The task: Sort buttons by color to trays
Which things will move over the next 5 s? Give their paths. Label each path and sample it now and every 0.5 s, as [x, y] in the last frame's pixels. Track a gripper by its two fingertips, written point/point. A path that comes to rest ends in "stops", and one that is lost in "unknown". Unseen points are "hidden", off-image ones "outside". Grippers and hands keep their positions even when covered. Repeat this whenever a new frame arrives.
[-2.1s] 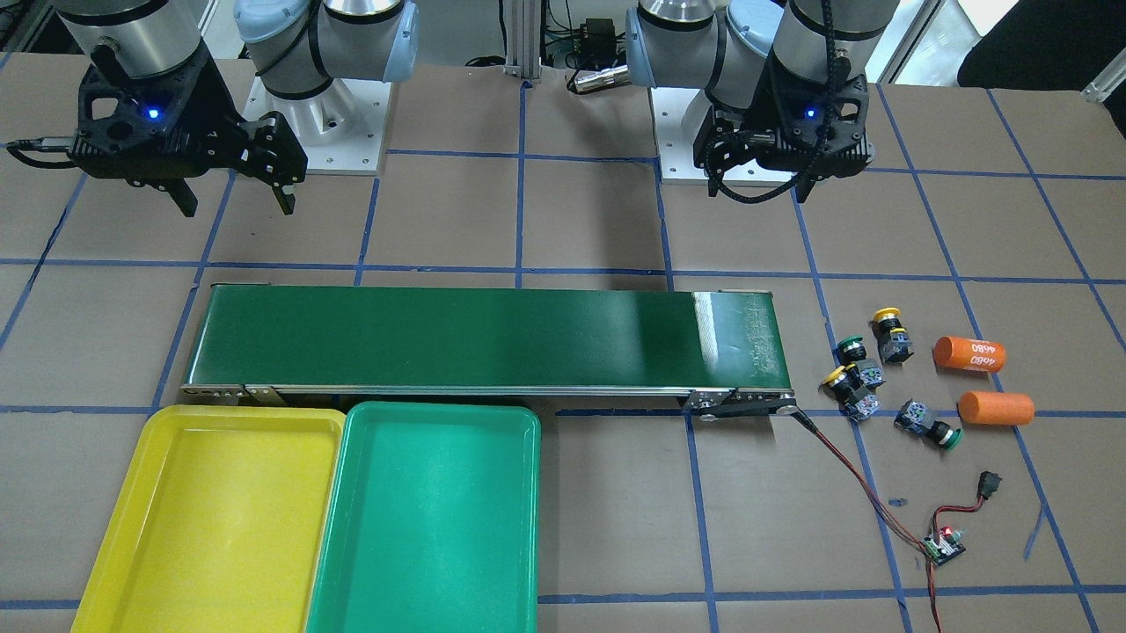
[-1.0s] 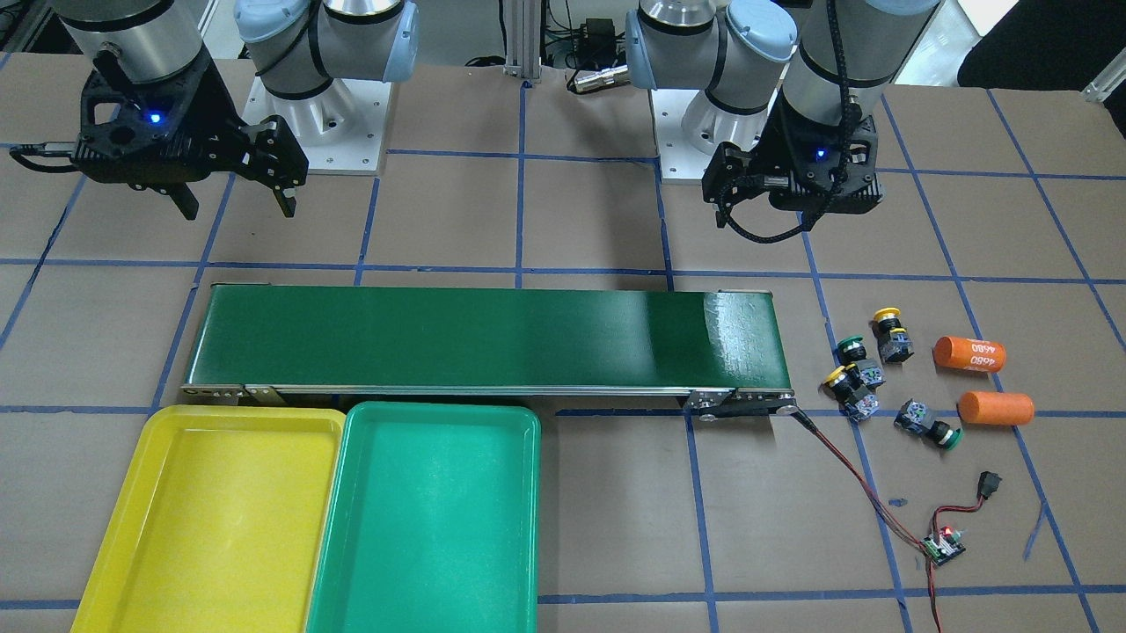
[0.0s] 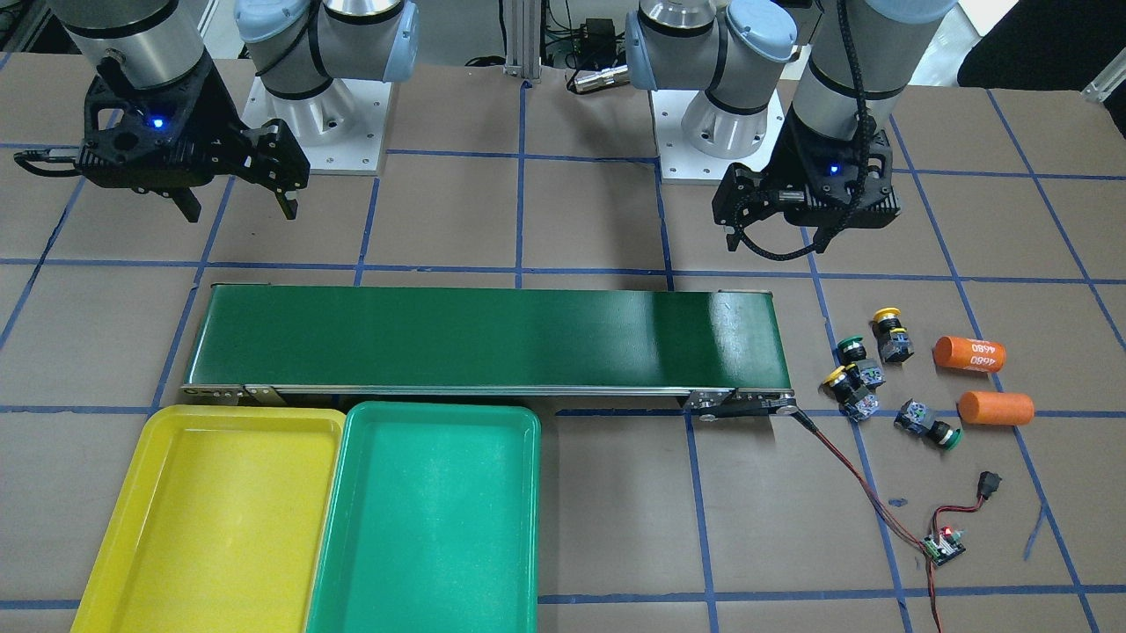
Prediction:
robot's left gripper: [811, 249]/[733, 247] [813, 232]/[735, 227] [911, 253]/[834, 247] [1025, 294]/[951, 286] [1055, 356]/[986, 352] [1045, 400]/[984, 399] [1035, 415]/[976, 415] [1036, 416]/[976, 415] [1034, 417]/[973, 412] [1028, 417]/[968, 411] [1018, 415]/[961, 408]
robot's right gripper: [291, 216]/[202, 218] [292, 221]/[204, 223] [292, 222]/[204, 224] [292, 222]/[204, 224] [292, 222]/[204, 225] [291, 224]/[203, 226] [289, 227]/[200, 229] [290, 231]/[201, 234] [290, 232]/[201, 235] [295, 230]/[207, 233] [360, 224]/[282, 227]

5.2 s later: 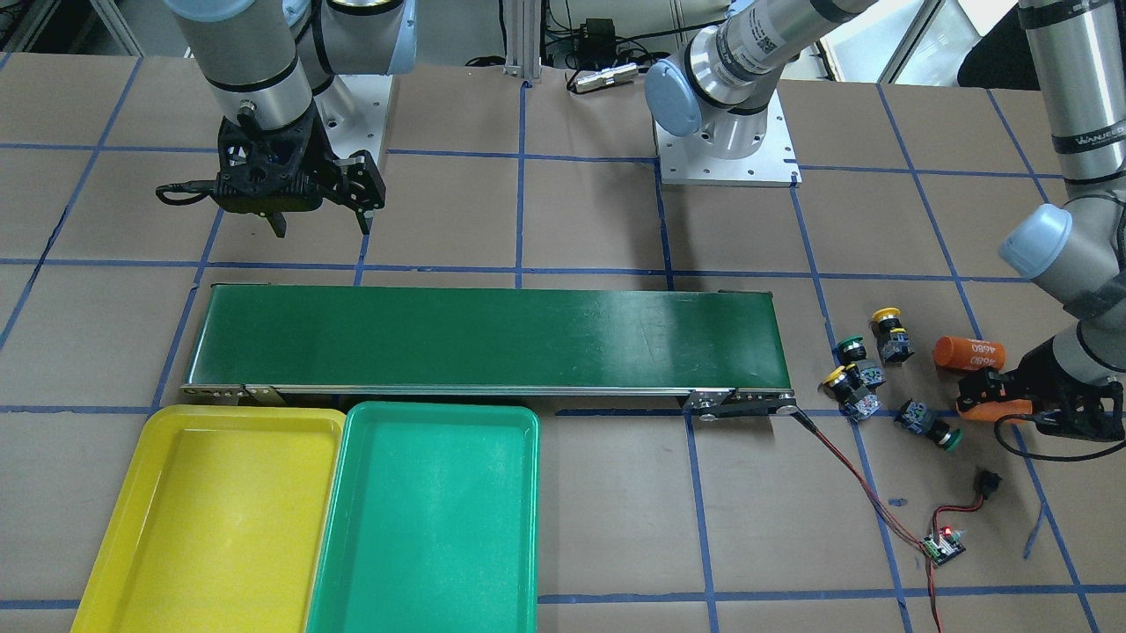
plain orange cylinder: [996, 406] [924, 389] [855, 372] [816, 361] [777, 351] [755, 343] [743, 342] [731, 344] [719, 345] [706, 345] [693, 345]
robot's left gripper: [1017, 413]/[962, 406] [1008, 406]/[946, 396] [879, 378]/[817, 370] [803, 351]/[745, 343] [788, 348]/[732, 342] [779, 344]/[723, 337] [798, 333]/[735, 326] [936, 327]/[870, 328] [1000, 325]/[938, 323] [1001, 344]/[943, 337] [1010, 356]/[952, 348]
robot's right gripper: [364, 232]/[288, 234] [362, 235]/[284, 236] [355, 233]/[275, 234] [355, 236]/[274, 237] [355, 248]/[273, 249] [348, 258]/[264, 259] stops

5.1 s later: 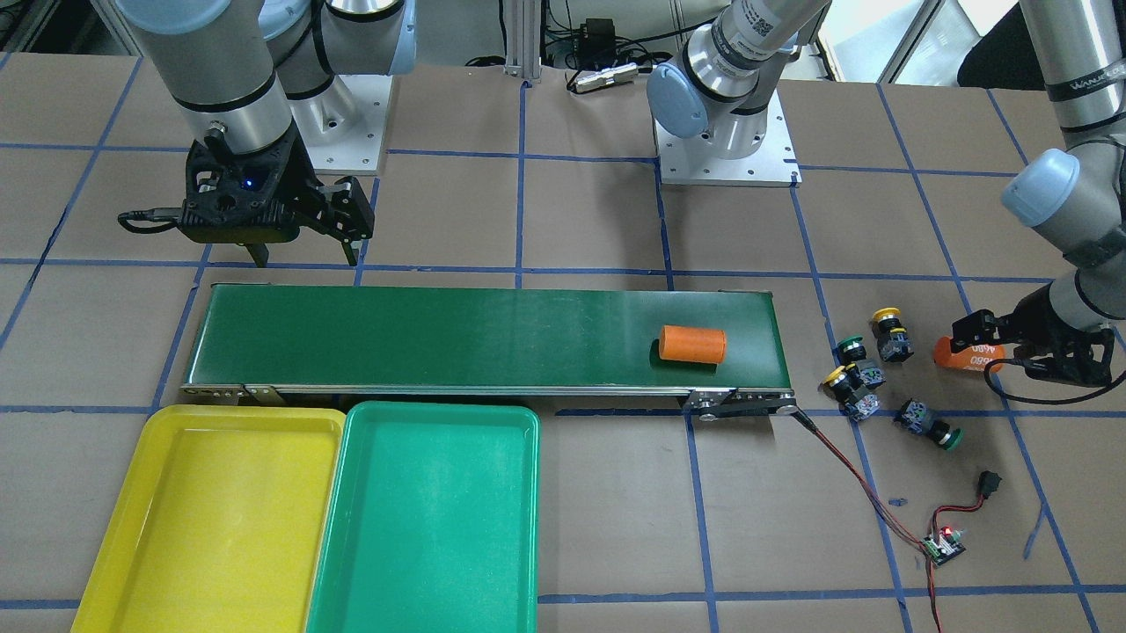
plain orange cylinder: [691, 345] [680, 345] [668, 345] [654, 342] [641, 336] [627, 334] [614, 334] [600, 334] [586, 333] [572, 332] [558, 332]
orange cylinder with white lettering: [969, 353] [969, 353] [969, 353] [970, 352] [972, 351] [972, 348] [906, 348] [816, 348] [781, 344] [750, 340] [735, 337]
robot's left gripper: [1011, 356]/[953, 348] [1008, 360]/[951, 349] [1002, 362]/[946, 350] [995, 361]/[940, 349] [994, 357]/[940, 346] [1008, 352]/[953, 341] [938, 349]/[877, 343] [828, 341]/[768, 339] [796, 337]/[740, 334] [777, 334]/[722, 329] [794, 331]/[732, 326]
robot's right gripper: [352, 262]/[270, 263] [350, 270]/[266, 272] [348, 277]/[263, 279] [348, 278]/[264, 280] [349, 278]/[265, 280] [349, 278]/[265, 279] [350, 278]/[266, 279] [350, 278]/[266, 280] [350, 291]/[267, 292] stops

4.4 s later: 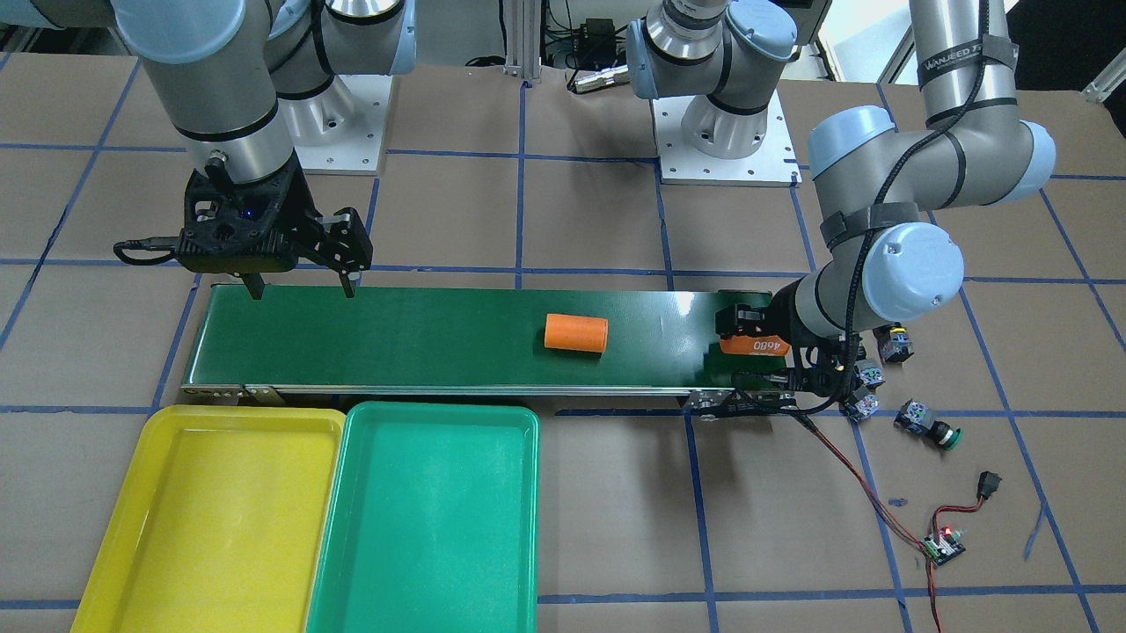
plain orange cylinder: [575, 332] [561, 332] [548, 332] [534, 332] [520, 332] [506, 332] [492, 332] [477, 332] [464, 331] [450, 331] [436, 331]
orange cylinder with white lettering: [753, 341] [738, 338] [724, 335] [710, 332] [696, 331] [684, 332] [670, 332] [656, 332] [643, 332] [630, 332] [616, 332]
green push button: [927, 424] [927, 424] [927, 424] [927, 424] [927, 424] [927, 424] [928, 413] [929, 399] [856, 367] [796, 345] [764, 336]
robot's left gripper: [781, 336]/[726, 332] [783, 330]/[722, 324] [881, 351]/[817, 352] [956, 384]/[894, 391] [971, 410]/[915, 420] [957, 416]/[907, 428] [943, 420]/[909, 429] [944, 411]/[925, 415] [877, 374]/[854, 373] [789, 349]/[767, 345] [775, 344]/[754, 340]

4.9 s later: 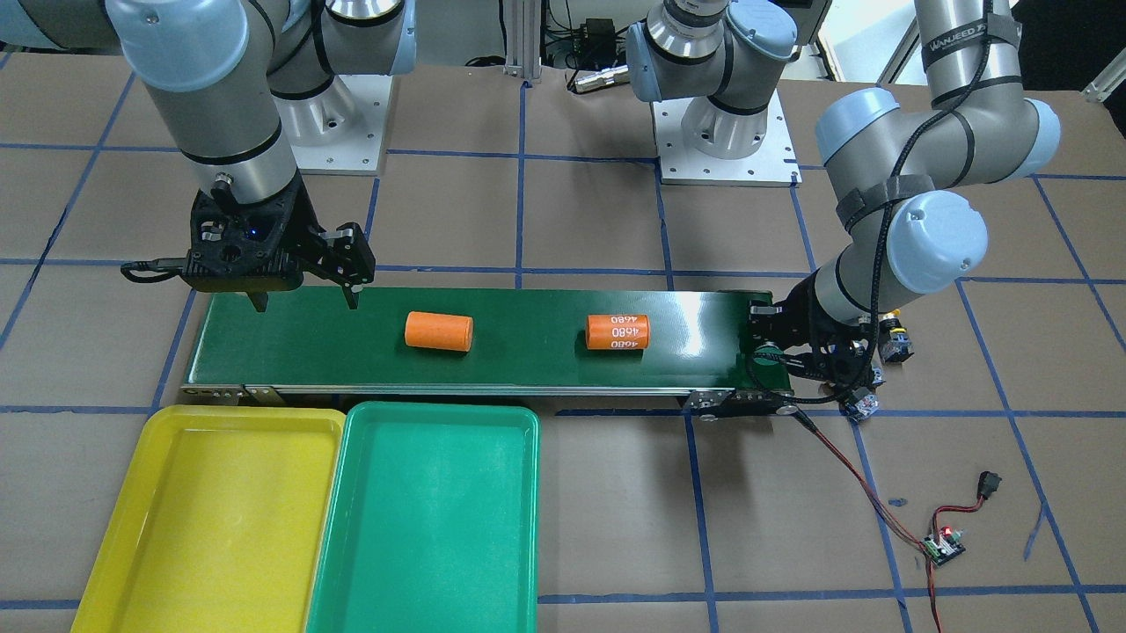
plain orange cylinder: [438, 331] [425, 331] [411, 331] [398, 331] [385, 331] [372, 331] [358, 331] [345, 330] [332, 330] [319, 329] [307, 329]
orange cylinder with white lettering: [617, 332] [605, 332] [592, 332] [580, 332] [568, 331] [555, 331] [541, 331] [528, 331] [516, 331] [504, 331] [491, 331]
green push button: [765, 336] [752, 337] [738, 339] [726, 339] [714, 339] [701, 339] [688, 339] [676, 339] [665, 339] [653, 339] [642, 339]
yellow push button: [890, 334] [890, 334] [890, 334] [890, 334] [890, 334] [892, 333] [895, 331] [866, 328] [823, 325] [780, 321] [763, 325]
robot's left gripper: [776, 343]/[754, 340] [787, 344]/[743, 337] [872, 343]/[808, 338] [944, 340]/[885, 335] [927, 348]/[873, 344] [921, 347]/[870, 343] [904, 345]/[882, 343] [903, 339]/[883, 338] [830, 337]/[809, 337] [781, 333]/[761, 332] [776, 336]/[756, 334]
robot's right gripper: [352, 304]/[269, 307] [352, 304]/[270, 306] [353, 304]/[270, 307] [352, 311]/[268, 313] [351, 317]/[267, 319] [349, 318]/[264, 320] [343, 325]/[255, 328] [348, 325]/[260, 327] [351, 325]/[264, 325] stops

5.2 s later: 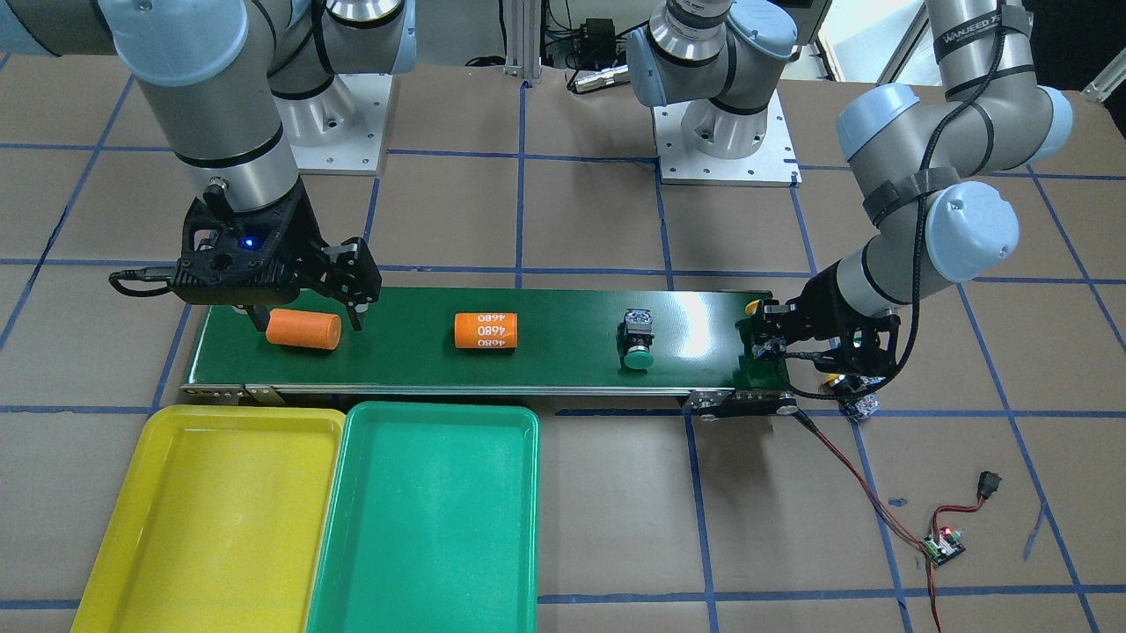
plain orange cylinder: [303, 329] [290, 329] [277, 328] [262, 327] [250, 327] [235, 327] [221, 327] [207, 327] [186, 328] [152, 329] [129, 333]
orange cylinder with white lettering: [486, 331] [473, 331] [460, 331] [447, 331] [434, 331] [422, 331] [408, 330] [395, 329] [381, 329] [366, 329] [351, 329]
green push button: [637, 339] [625, 339] [613, 339] [600, 339] [587, 339] [575, 339] [561, 339] [548, 339] [535, 339] [524, 339] [499, 342]
yellow push button: [762, 329] [748, 332] [734, 335] [722, 336] [709, 336] [697, 336] [685, 336] [672, 336] [659, 336] [645, 336] [632, 336]
green push button: [859, 360] [859, 360] [859, 360] [859, 360] [859, 360] [859, 360] [866, 360] [875, 360] [867, 356] [822, 344] [779, 340]
robot's left gripper: [777, 340]/[756, 338] [802, 339]/[751, 335] [871, 341]/[807, 340] [931, 354]/[870, 358] [916, 358]/[863, 364] [900, 362]/[853, 368] [894, 365]/[848, 371] [880, 370]/[855, 373] [897, 365]/[874, 368] [869, 342]/[841, 343] [791, 350]/[763, 350]
robot's right gripper: [357, 326]/[270, 327] [357, 326]/[271, 327] [360, 325]/[274, 326] [416, 327]/[336, 325] [499, 341]/[423, 343] [550, 336]/[480, 338] [587, 351]/[521, 356] [574, 346]/[515, 349] [553, 339]/[504, 341] [537, 340]/[510, 341] [520, 344]/[491, 345]

